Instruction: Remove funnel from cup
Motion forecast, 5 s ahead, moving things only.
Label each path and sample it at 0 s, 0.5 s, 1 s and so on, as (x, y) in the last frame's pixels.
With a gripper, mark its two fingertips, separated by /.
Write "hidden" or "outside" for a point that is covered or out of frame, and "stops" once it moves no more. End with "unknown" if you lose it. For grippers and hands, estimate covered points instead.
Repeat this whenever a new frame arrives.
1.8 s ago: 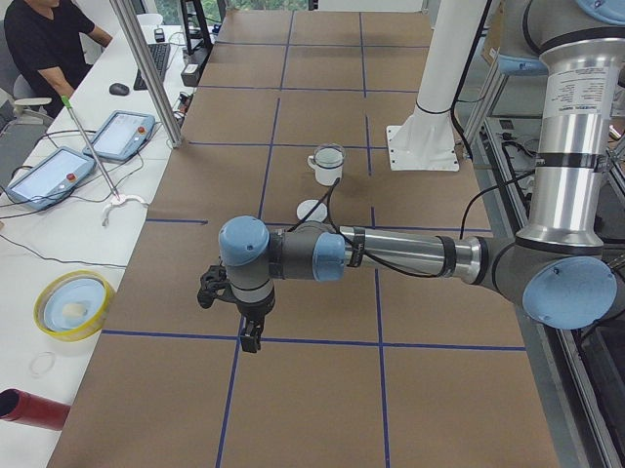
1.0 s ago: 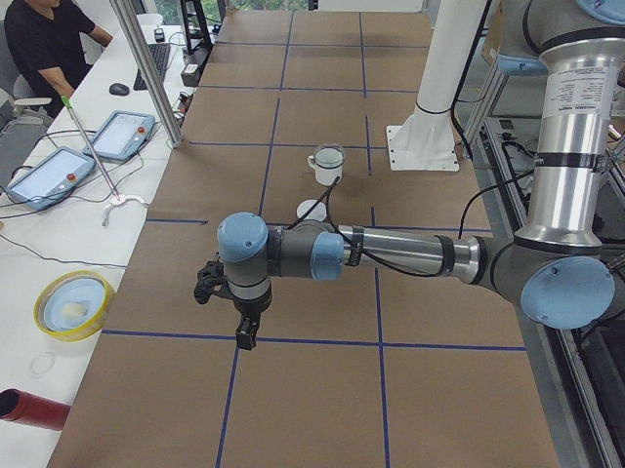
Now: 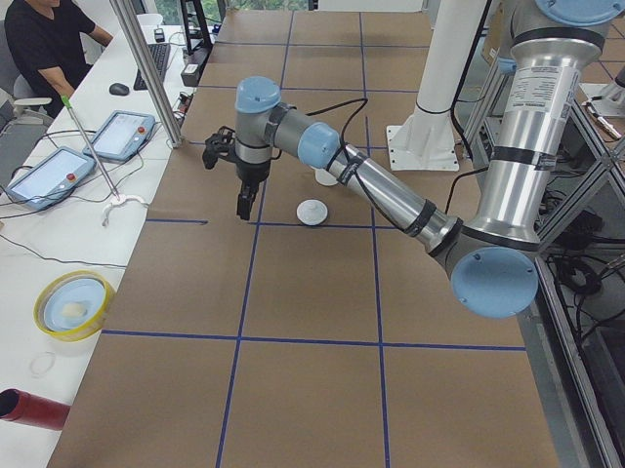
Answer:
clear glass funnel: (329, 157) (329, 157) (329, 157) (329, 157) (329, 157) (328, 157) (324, 155) (305, 141) (285, 128) (267, 122) (253, 147)
robot's left gripper: (246, 217)/(255, 191) (279, 166)/(283, 143) (307, 144)/(309, 125) (320, 145)/(322, 128) (324, 154)/(325, 138) (325, 154)/(326, 144) (326, 147)/(327, 146) (325, 130)/(325, 129) (304, 110)/(304, 109) (257, 108)/(257, 106) (223, 132)/(222, 130)

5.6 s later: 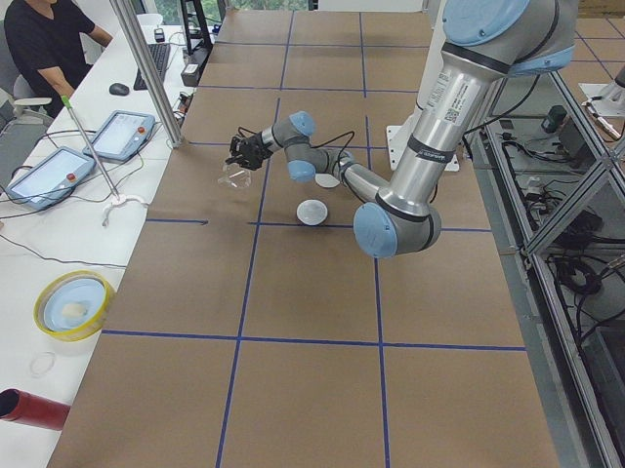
clear glass funnel: (237, 175) (239, 183) (241, 190) stops
robot's left gripper: (227, 163)/(226, 162) (234, 174)/(233, 173) (234, 177)/(233, 176) (236, 184)/(230, 176) (242, 189)/(229, 168) (261, 196)/(251, 175) (283, 193)/(277, 171) (288, 205)/(285, 185) (295, 213)/(293, 193) (308, 212)/(305, 194) (310, 215)/(308, 202)

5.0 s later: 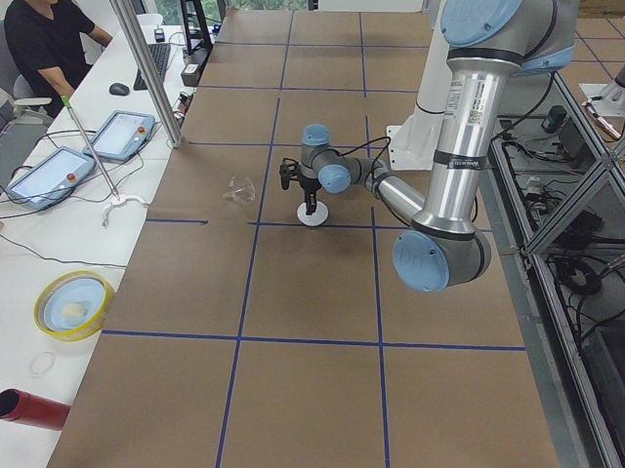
round white lid: (312, 213) (312, 213) (312, 213) (314, 209) (317, 197) (321, 178) (325, 160) (327, 153) stops
robot's left gripper: (310, 215)/(308, 202) (312, 216)/(310, 203) (313, 214)/(311, 204) (315, 209)/(314, 202) (320, 193)/(319, 186) (313, 159)/(311, 152) (322, 146)/(320, 140) (329, 149)/(328, 143) stops

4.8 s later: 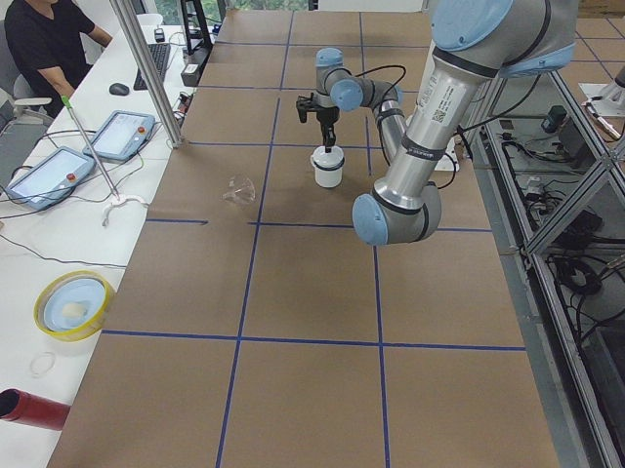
robot's left gripper: (328, 153)/(327, 147) (329, 154)/(326, 142) (330, 154)/(325, 138) (329, 140)/(324, 124) (325, 141)/(319, 123) (325, 146)/(320, 129) (325, 146)/(321, 129) (320, 136)/(316, 117) (290, 141)/(290, 120) (253, 206)/(259, 183) (245, 301)/(258, 273)

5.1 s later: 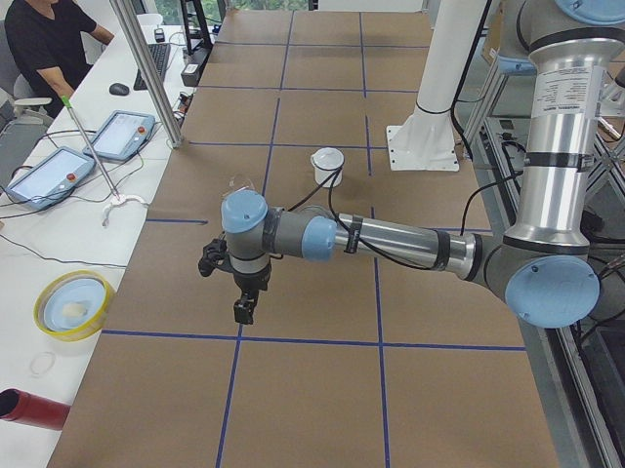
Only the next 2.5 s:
robot's left gripper: (249, 319)/(263, 289) (267, 362)/(280, 328) (269, 364)/(282, 329) (269, 363)/(282, 328) (273, 355)/(283, 320) (274, 352)/(284, 317)

